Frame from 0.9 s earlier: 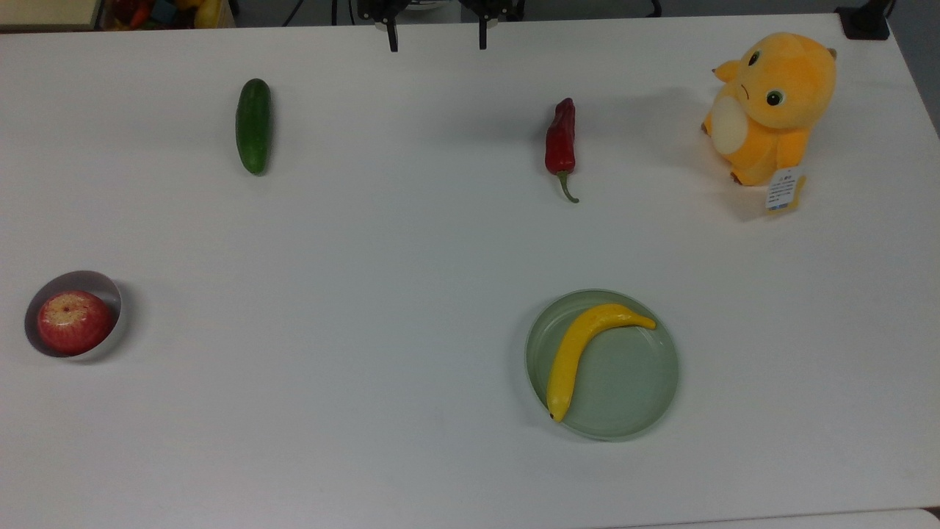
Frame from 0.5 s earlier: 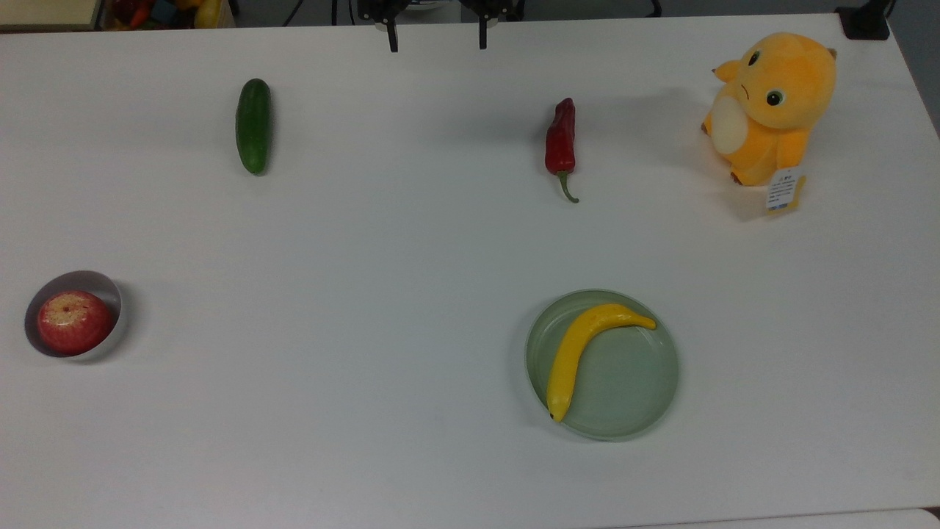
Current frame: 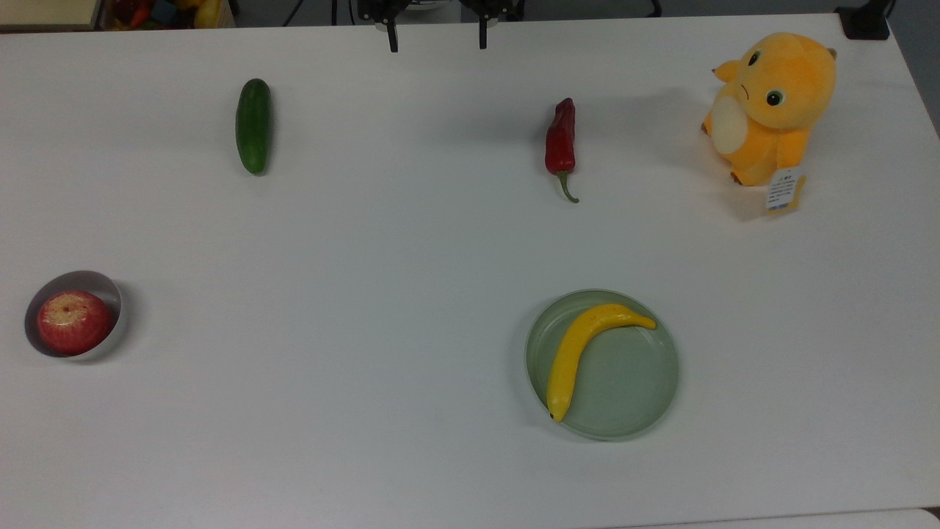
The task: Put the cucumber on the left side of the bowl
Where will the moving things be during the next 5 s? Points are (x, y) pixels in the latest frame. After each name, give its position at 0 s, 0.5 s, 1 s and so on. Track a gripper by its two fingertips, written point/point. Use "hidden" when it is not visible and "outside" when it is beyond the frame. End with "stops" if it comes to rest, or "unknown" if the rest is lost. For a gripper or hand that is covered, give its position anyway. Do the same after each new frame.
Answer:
green cucumber: (254, 126) (254, 126) (254, 126) (254, 126) (254, 126) (253, 127) (250, 128) (234, 148) (192, 226) (185, 299) (180, 322)
gripper: (396, 51)/(474, 49) (398, 54)/(476, 51) (370, 65)/(445, 53) (251, 64)/(326, 61) (217, 113)/(283, 113) (221, 133)/(282, 133) (241, 138)/(272, 138) (228, 154)/(261, 155) (180, 224)/(216, 226) (169, 315)/(206, 318) (163, 327)/(201, 330)

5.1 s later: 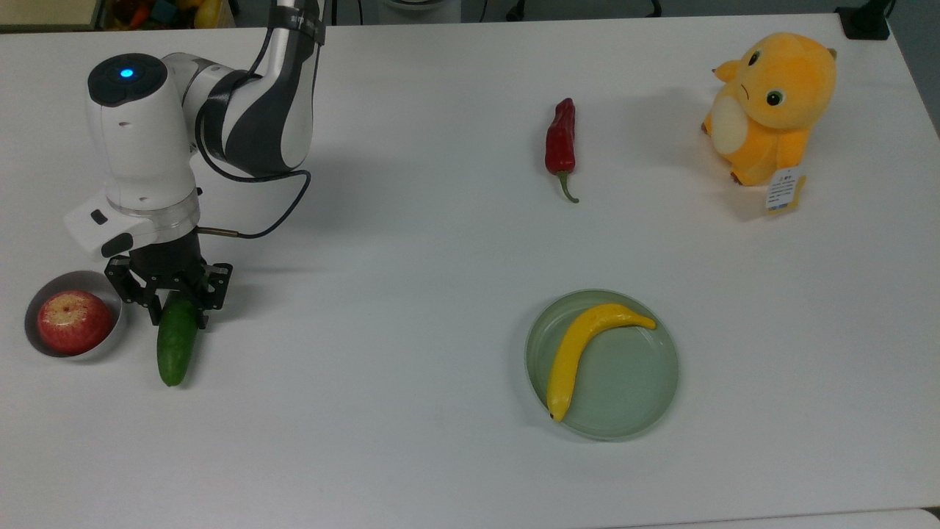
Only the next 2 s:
gripper: (161, 326)/(201, 329) (120, 311)/(191, 320) (117, 226)/(190, 237) (167, 57)/(234, 72) outside

